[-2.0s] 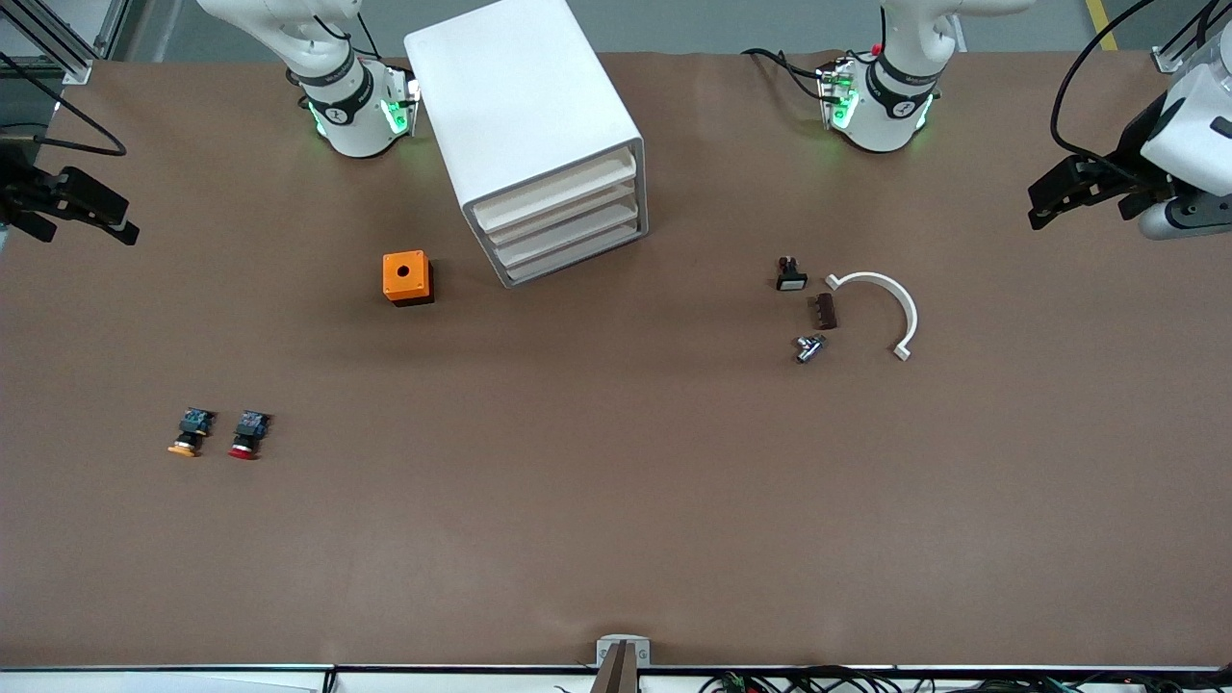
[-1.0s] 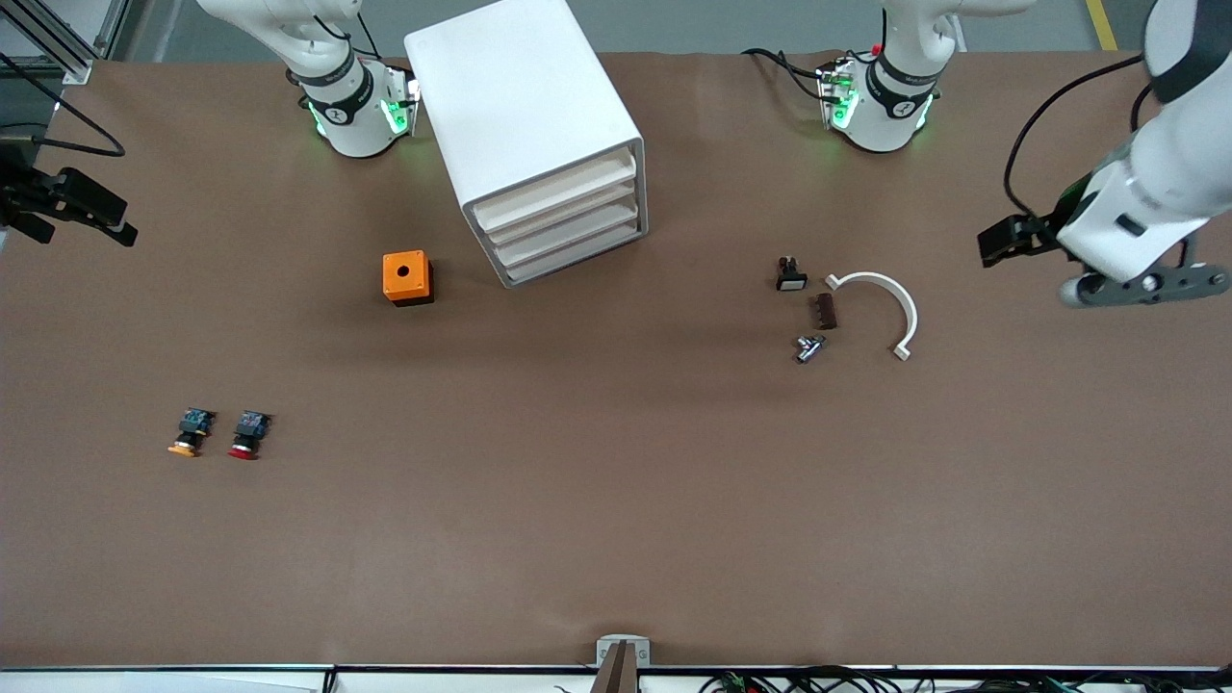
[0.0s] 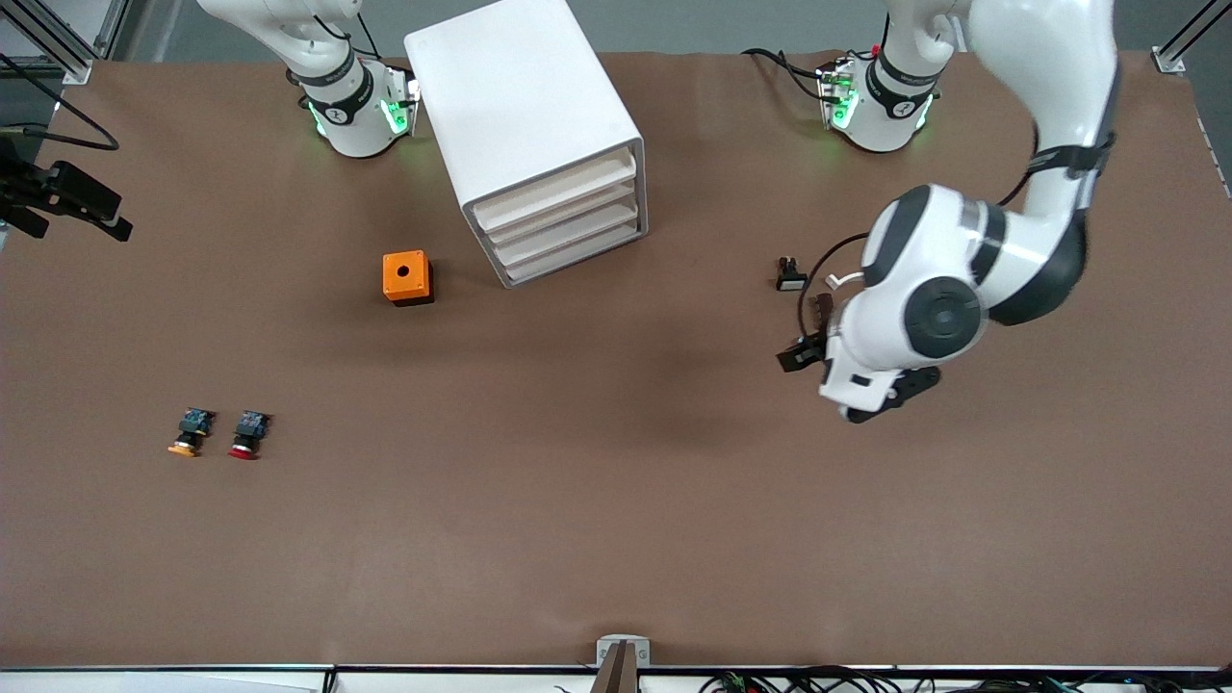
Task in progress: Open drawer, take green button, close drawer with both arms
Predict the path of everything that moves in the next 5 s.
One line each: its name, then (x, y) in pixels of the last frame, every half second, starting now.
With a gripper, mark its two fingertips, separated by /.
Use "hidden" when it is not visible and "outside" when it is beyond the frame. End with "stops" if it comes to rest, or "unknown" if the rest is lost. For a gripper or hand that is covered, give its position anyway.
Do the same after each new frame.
white drawer: (551, 198) (551, 198) (551, 198) (551, 198) (551, 198) (551, 198) (551, 199) (553, 205) (567, 235) (581, 266) (581, 266)
green push button: hidden hidden hidden hidden hidden hidden hidden (566, 233) (581, 259) (597, 289) (597, 289)
robot's left gripper: (794, 353)/(847, 326) (715, 346)/(755, 308) (681, 329)/(699, 280) (643, 301)/(643, 253) (620, 280)/(611, 244) (598, 253)/(588, 224) (587, 238)/(582, 220) (586, 238)/(584, 232) (611, 290)/(609, 284) (629, 332)/(626, 310) (650, 370)/(642, 323)
robot's right gripper: (49, 232)/(127, 235) (59, 245)/(135, 247) (103, 299)/(172, 303) (98, 317)/(169, 325) (181, 301)/(245, 326) (246, 287)/(304, 322) (301, 279)/(354, 320) (344, 279)/(392, 323) (374, 282)/(417, 327) (492, 269)/(526, 315) (548, 264)/(576, 310)

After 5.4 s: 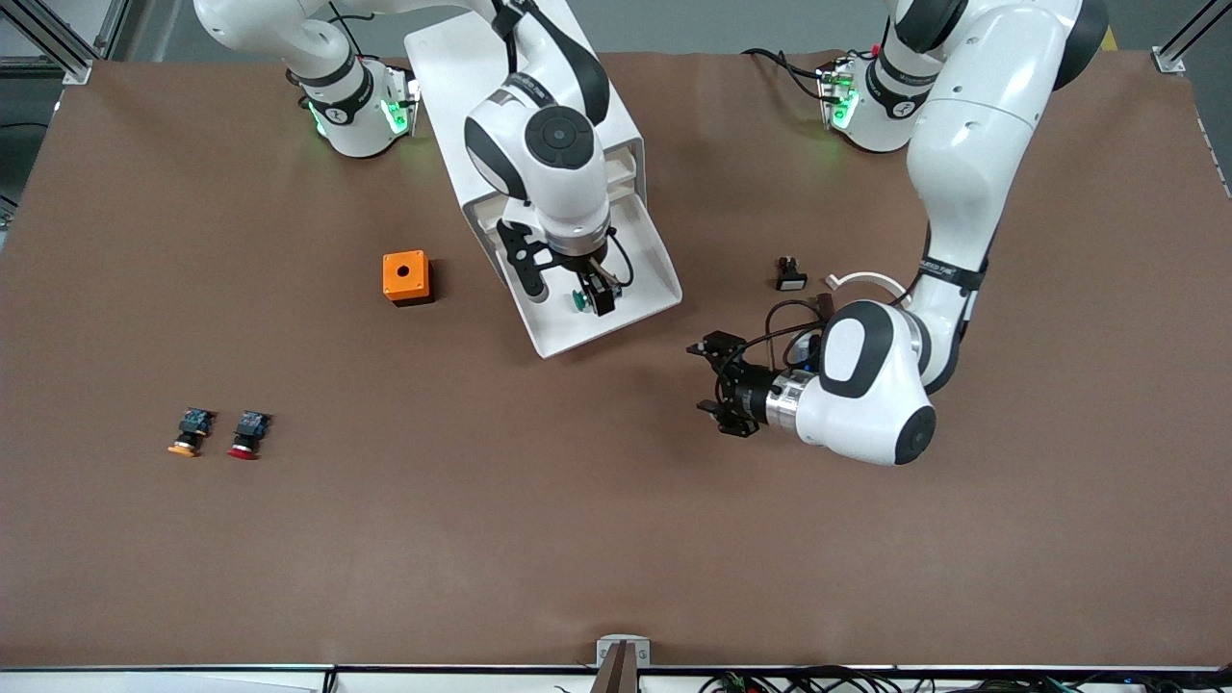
green push button: (597, 289) (597, 289) (597, 289) (597, 289) (598, 289) (600, 287) (603, 285) (602, 288) (524, 336) (417, 392) (342, 417)
robot's left gripper: (699, 400)/(689, 349) (741, 420)/(731, 360) (771, 424)/(780, 360) (797, 424)/(821, 367) (832, 425)/(867, 375) (837, 413)/(878, 370) (834, 409)/(879, 369) (821, 401)/(869, 363) (827, 401)/(877, 365) (836, 408)/(892, 380) (764, 414)/(821, 398)
robot's right gripper: (574, 261)/(598, 307) (588, 265)/(606, 311) (594, 270)/(611, 315) (599, 270)/(617, 312) (604, 274)/(619, 310) (605, 275)/(620, 308) (608, 279)/(619, 300) (610, 283)/(621, 301) (534, 316)/(552, 334) (404, 379)/(426, 391) (350, 396)/(372, 400)

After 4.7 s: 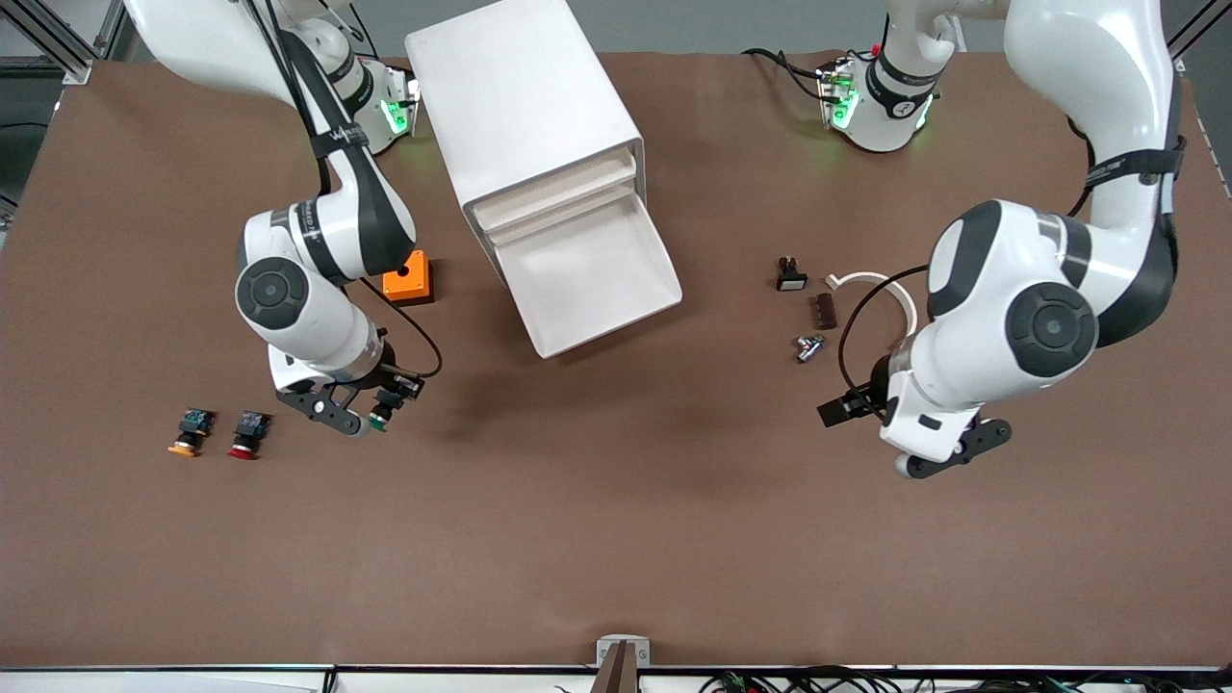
white drawer: (581, 266) (581, 266) (581, 266) (581, 266) (573, 249) (558, 214) (552, 201) stops
green push button: (383, 408) (323, 422) (294, 437) stops
robot's left gripper: (827, 413)/(884, 389) (732, 409)/(788, 396) (637, 382)/(689, 372) (614, 368)/(662, 351) (589, 335)/(635, 317) (559, 299)/(603, 279) (539, 267)/(580, 243) (556, 306)/(596, 277) (654, 387)/(699, 353) (795, 382)/(852, 349) (917, 347)/(986, 321)
robot's right gripper: (389, 383)/(410, 393) (324, 400)/(347, 404) (288, 414)/(310, 418) (289, 428)/(310, 432) (285, 426)/(315, 431) (252, 414)/(304, 423) (167, 367)/(232, 376) (65, 334)/(138, 337) (66, 318)/(138, 323) (66, 315)/(138, 321) (34, 295)/(111, 301)

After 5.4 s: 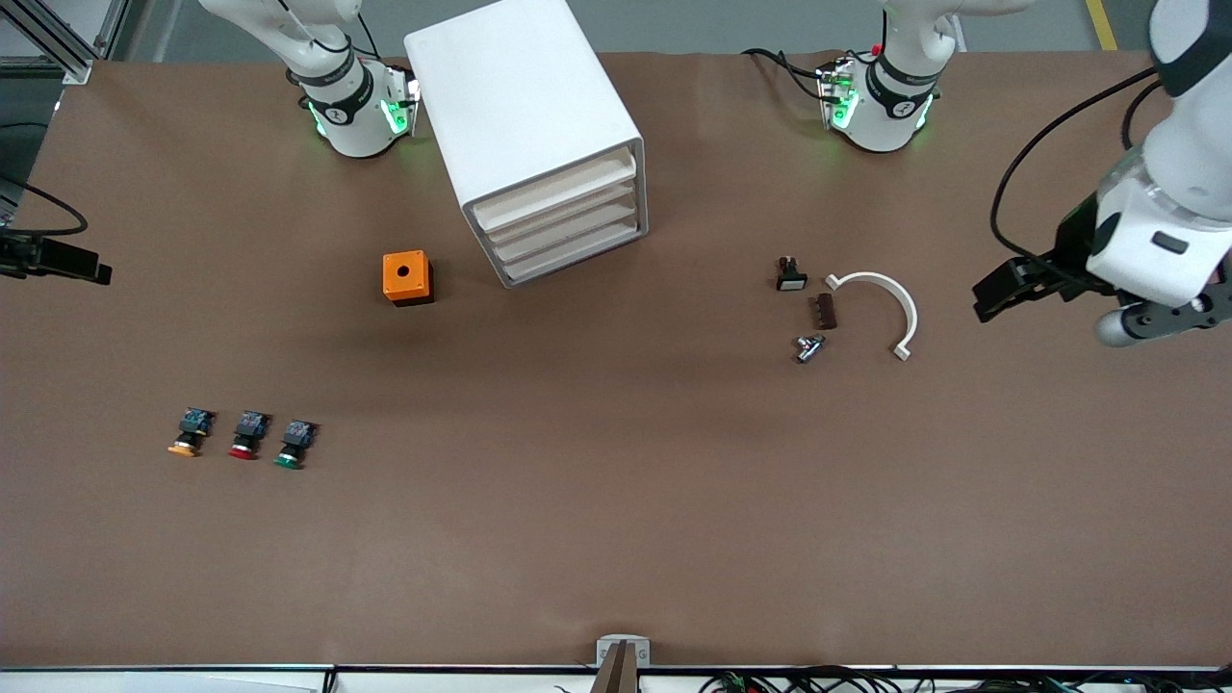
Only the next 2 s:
robot's left gripper: (980, 315)/(1055, 296) (1056, 253)/(1141, 245) (1066, 224)/(1151, 216) stops
robot's right gripper: (30, 270)/(108, 276) (24, 248)/(104, 252) (43, 238)/(123, 238) (38, 224)/(118, 225) (29, 215)/(109, 215)

